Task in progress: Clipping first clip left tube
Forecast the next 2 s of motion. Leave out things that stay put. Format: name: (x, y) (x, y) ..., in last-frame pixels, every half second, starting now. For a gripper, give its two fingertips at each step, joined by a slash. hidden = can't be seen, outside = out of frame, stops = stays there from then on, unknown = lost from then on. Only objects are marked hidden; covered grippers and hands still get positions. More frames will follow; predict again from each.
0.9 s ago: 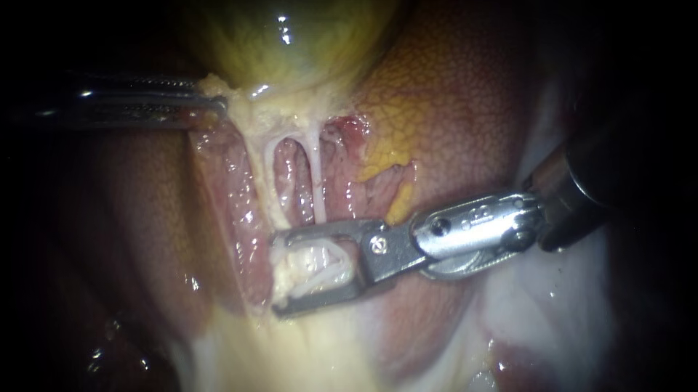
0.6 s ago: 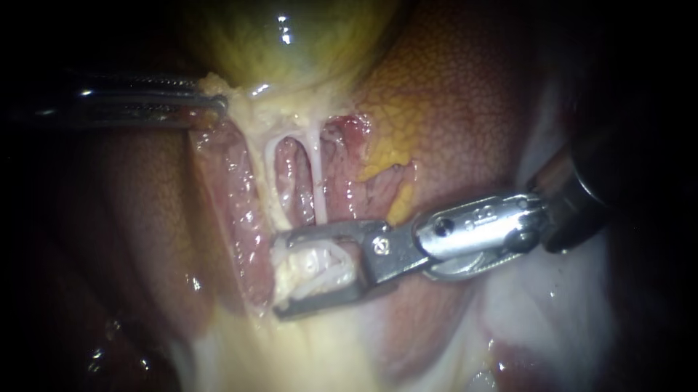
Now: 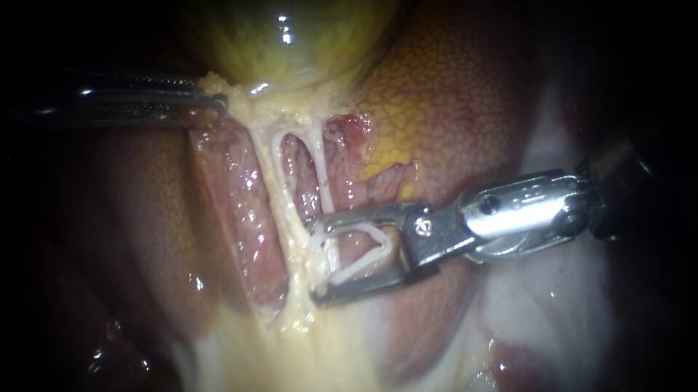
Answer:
white surgical clip: (352, 252) (350, 241) (327, 240) (305, 269) (292, 287)
right gripper: (316, 224)/(313, 297) (313, 216)/(316, 283) (292, 217)/(288, 286) (260, 251)/(267, 319) (240, 271)/(255, 339)

